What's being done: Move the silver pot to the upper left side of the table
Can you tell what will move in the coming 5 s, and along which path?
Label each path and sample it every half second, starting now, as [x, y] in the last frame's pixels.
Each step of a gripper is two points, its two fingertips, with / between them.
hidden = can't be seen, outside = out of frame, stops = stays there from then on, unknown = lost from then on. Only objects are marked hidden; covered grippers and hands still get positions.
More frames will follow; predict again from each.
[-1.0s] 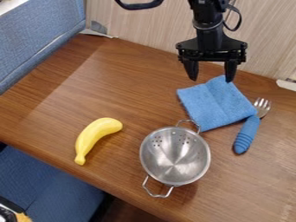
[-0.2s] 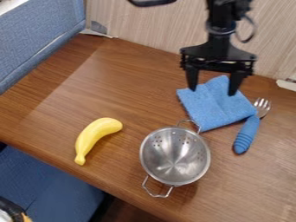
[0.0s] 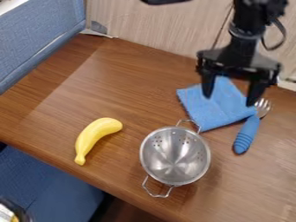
silver colander pot: [175, 157] [175, 157] [175, 157] [176, 157] [185, 156] [179, 155] [166, 145] [149, 97] [138, 67] [132, 62] [127, 58]
black robot gripper: [207, 98]/[249, 106] [200, 130]/[243, 145] [185, 155]/[225, 169] [199, 171]/[232, 183] [207, 171]/[217, 176] [203, 166]/[212, 171] [187, 151]/[196, 156] [170, 100]/[178, 104] [157, 68]/[165, 72] [151, 65]/[158, 68] [144, 61]/[150, 64]

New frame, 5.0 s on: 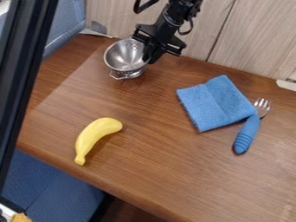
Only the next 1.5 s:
black robot gripper: [144, 61]/[150, 64] [140, 59]/[153, 64] [136, 57]/[157, 65] [133, 56]/[159, 65]

